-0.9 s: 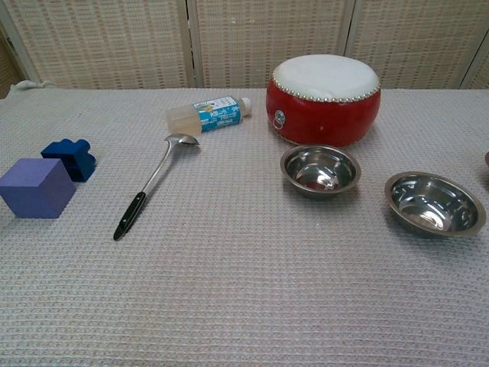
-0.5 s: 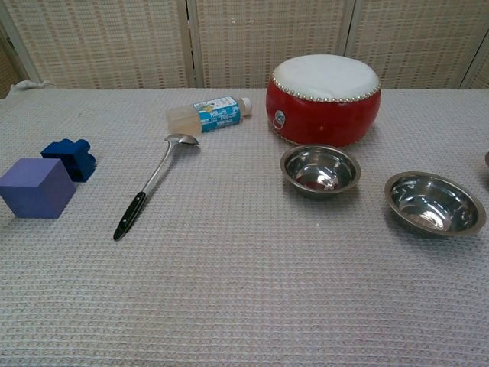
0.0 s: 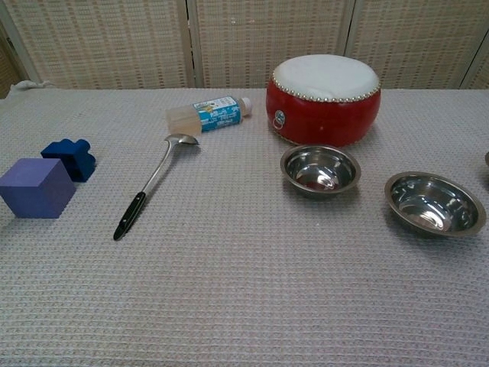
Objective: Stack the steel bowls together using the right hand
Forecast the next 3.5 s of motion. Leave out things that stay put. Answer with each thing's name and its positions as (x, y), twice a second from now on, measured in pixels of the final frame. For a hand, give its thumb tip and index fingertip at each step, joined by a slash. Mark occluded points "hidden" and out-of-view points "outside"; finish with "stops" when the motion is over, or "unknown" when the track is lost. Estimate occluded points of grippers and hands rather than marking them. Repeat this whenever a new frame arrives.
small steel bowl: (487, 161) hidden hidden (379, 117) (319, 167) stops
large steel bowl: (434, 205) (434, 205) (434, 205) (434, 205) (434, 205) (434, 205) (434, 205) (410, 151)
right robot hand: outside outside outside (384, 151)/(390, 141) (335, 177)/(304, 128) (469, 209)/(417, 147) (469, 245)/(446, 229) (424, 187)/(423, 174)

